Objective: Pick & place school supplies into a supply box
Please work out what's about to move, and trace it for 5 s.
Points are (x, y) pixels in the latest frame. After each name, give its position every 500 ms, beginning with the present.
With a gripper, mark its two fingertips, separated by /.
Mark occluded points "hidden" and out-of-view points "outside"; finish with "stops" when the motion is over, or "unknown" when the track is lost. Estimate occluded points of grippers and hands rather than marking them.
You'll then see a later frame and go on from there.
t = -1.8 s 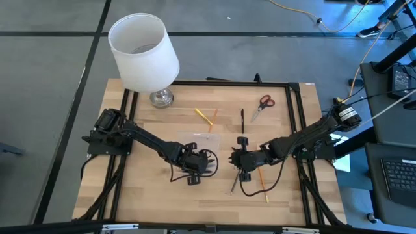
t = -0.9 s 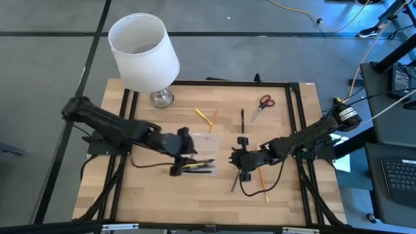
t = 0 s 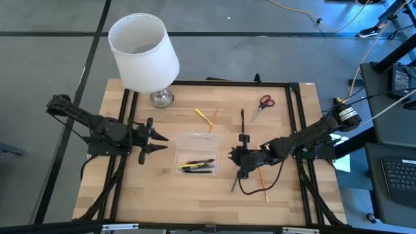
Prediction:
robot's left gripper: (169, 141)/(168, 147) (164, 133)/(164, 139) (163, 128)/(164, 133) stops
robot's right gripper: (228, 157)/(229, 154) (223, 133)/(225, 130) (216, 91)/(218, 88) (206, 105)/(208, 103) (206, 107)/(210, 102) (203, 115)/(206, 109) (203, 118)/(207, 112) (205, 121)/(208, 116) (206, 119)/(206, 118) (204, 109)/(205, 108) (203, 119)/(204, 117)

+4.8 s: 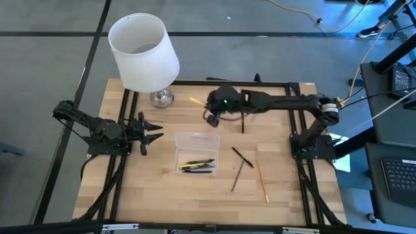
yellow marker: (201, 103) (200, 131) (198, 159) stops
robot's left gripper: (163, 128)/(164, 134) (163, 128)/(164, 134) (163, 128)/(164, 134) (163, 128)/(164, 134) (163, 128)/(164, 134) (163, 128)/(164, 134) (163, 128)/(164, 133) (168, 122)/(169, 127) (185, 104)/(188, 109) (211, 101)/(214, 105) (213, 111)/(216, 115)
robot's right gripper: (205, 107)/(206, 105) (203, 147)/(203, 145) (202, 160)/(202, 158) (202, 163)/(202, 161) (202, 164)/(202, 161) (206, 169)/(206, 164) (226, 175)/(226, 169) (232, 167)/(233, 162) (236, 170)/(236, 165) (240, 168)/(240, 163) (242, 167)/(242, 162)

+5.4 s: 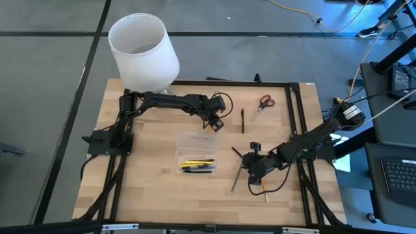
orange pencil: (213, 123) (213, 123) (211, 123) (205, 124) (196, 126) (187, 129) (183, 130) (180, 132) (177, 133) stops
clear plastic supply box: (197, 154) (197, 154) (197, 154) (197, 154) (197, 154) (196, 156) (195, 158) (193, 159) stops
robot's left gripper: (212, 116)/(215, 120) (211, 119)/(214, 123) (209, 121)/(212, 125) (204, 124)/(204, 125) (194, 127)/(194, 127) (186, 129)/(186, 129) (171, 131)/(171, 131) (161, 139)/(161, 139) (155, 137)/(155, 137) (159, 141)/(161, 142) (162, 138)/(165, 142)

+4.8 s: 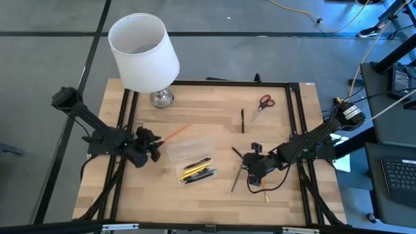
orange pencil: (177, 133) (177, 133) (177, 133) (177, 133) (177, 133) (176, 131) (176, 132) (175, 129) (175, 123) (181, 122) (194, 156)
robot's left gripper: (162, 138)/(164, 142) (163, 136)/(165, 141) (163, 137)/(165, 141) (163, 137)/(166, 141) (163, 137)/(165, 141) (164, 138)/(165, 139) (165, 139)/(165, 140) (166, 137)/(166, 138) (164, 129)/(164, 130) (170, 130)/(170, 131) (183, 160)/(183, 161)
robot's right gripper: (242, 168)/(242, 163) (240, 165)/(240, 160) (237, 160)/(238, 155) stops

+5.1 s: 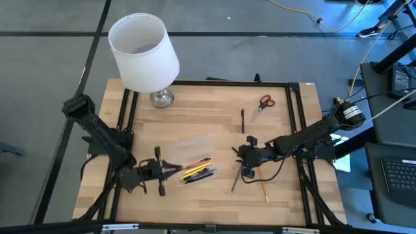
robot's left gripper: (183, 167)/(183, 167) (185, 174)/(185, 174) (186, 176)/(186, 177) (183, 176)/(183, 176) (180, 175)/(180, 176) (180, 174)/(180, 176) (180, 173)/(181, 176) (178, 161)/(179, 164) (176, 147)/(177, 150) (180, 138)/(182, 141) (180, 140)/(181, 143)
robot's right gripper: (236, 161)/(237, 156) (236, 161)/(237, 156) (236, 161)/(237, 156) (236, 161)/(237, 156) (236, 161)/(237, 156) (236, 161)/(237, 156) (236, 161)/(237, 156) (239, 163)/(240, 158) (243, 165)/(244, 160) (245, 160)/(247, 153) (251, 154)/(254, 148)

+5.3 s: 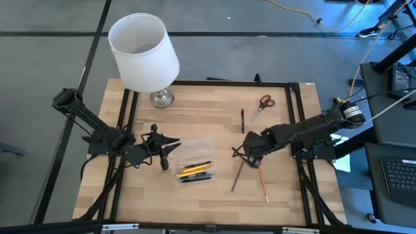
orange pencil with yellow eraser: (263, 181) (263, 181) (263, 181) (263, 181) (260, 181) (258, 181) (258, 180) (251, 176) (232, 170) (217, 172) (205, 170)
robot's right gripper: (253, 154)/(257, 148) (267, 177)/(272, 172) (267, 192)/(272, 188) (263, 198)/(267, 194) (264, 198)/(269, 194) (268, 194)/(269, 193) (269, 192)/(270, 191) (272, 186)/(273, 185) (248, 179)/(248, 178) (223, 175)/(223, 174) (210, 178)/(210, 176)

